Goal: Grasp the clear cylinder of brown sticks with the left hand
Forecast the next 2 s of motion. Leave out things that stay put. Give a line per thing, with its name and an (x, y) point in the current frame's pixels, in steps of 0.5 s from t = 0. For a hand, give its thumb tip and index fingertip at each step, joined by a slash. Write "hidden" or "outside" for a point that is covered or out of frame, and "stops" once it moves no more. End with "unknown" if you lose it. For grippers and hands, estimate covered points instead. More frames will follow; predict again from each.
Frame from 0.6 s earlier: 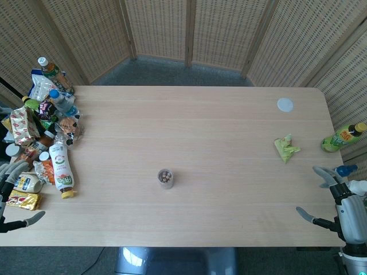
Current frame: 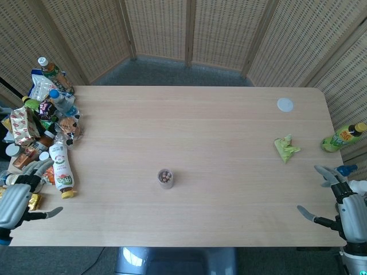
left robot hand: (63, 208)/(53, 161) (112, 196)/(109, 155) (146, 193)/(147, 155) (166, 190)/(168, 155) (172, 184)/(172, 161)
right robot hand: (298, 206)/(315, 166) (299, 207)/(316, 166) (300, 207)/(318, 166) (304, 205)/(323, 164) (306, 205)/(326, 164)

